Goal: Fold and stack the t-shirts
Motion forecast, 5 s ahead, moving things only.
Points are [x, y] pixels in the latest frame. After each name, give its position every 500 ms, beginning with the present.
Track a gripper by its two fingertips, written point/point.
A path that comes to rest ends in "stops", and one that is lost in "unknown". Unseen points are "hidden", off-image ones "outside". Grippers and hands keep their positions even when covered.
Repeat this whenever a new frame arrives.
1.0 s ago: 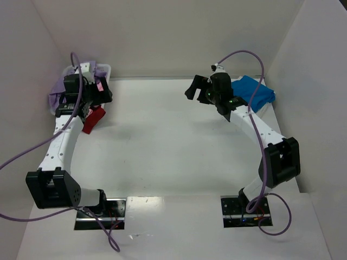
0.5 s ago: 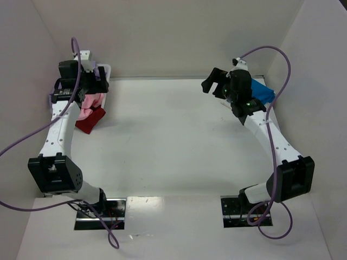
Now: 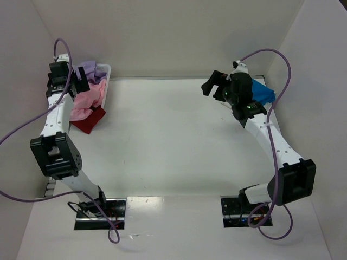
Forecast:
pink t-shirt: [87, 100] [87, 100] [87, 98] [91, 86] [148, 107] [172, 144] stops
robot's left gripper: [66, 90]/[84, 86] [78, 97]/[94, 93] [87, 98]/[88, 98] [80, 56]/[80, 56] [138, 65]/[138, 65] [162, 102]/[162, 102] [151, 115]/[151, 115] [149, 119]/[149, 119] stops
robot's right gripper: [203, 86]/[219, 90] [203, 88]/[219, 92] [205, 87]/[220, 92] [205, 84]/[221, 89] [206, 91]/[221, 95] [206, 97]/[220, 101] [205, 112]/[219, 117] [199, 132]/[213, 137] [197, 137]/[208, 140] [204, 136]/[204, 136] [199, 133]/[210, 137]

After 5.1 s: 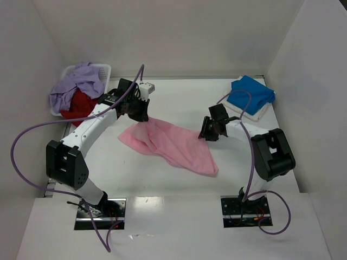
pink t-shirt: [172, 144] [170, 129] [165, 90] [172, 104] [171, 107] [173, 110] [179, 137] [180, 145] [179, 141] [174, 116] [171, 107]
robot's left gripper: [148, 120]/[148, 120] [140, 110]/[140, 110] [114, 64]/[114, 64] [108, 68]/[108, 68] [127, 96]/[127, 96] [128, 80]/[128, 80] [129, 122]/[143, 126] [135, 131]/[150, 135] [138, 141]/[151, 144] [142, 119]/[142, 119] [99, 69]/[99, 69]
robot's right gripper: [199, 137]/[205, 139] [204, 113]/[204, 113] [238, 48]/[238, 48] [242, 58]/[242, 58] [236, 84]/[236, 84] [237, 79]/[237, 79] [230, 124]/[230, 124] [230, 123]/[230, 123] [229, 122]/[229, 122] [229, 120]/[229, 120] [246, 81]/[246, 81]

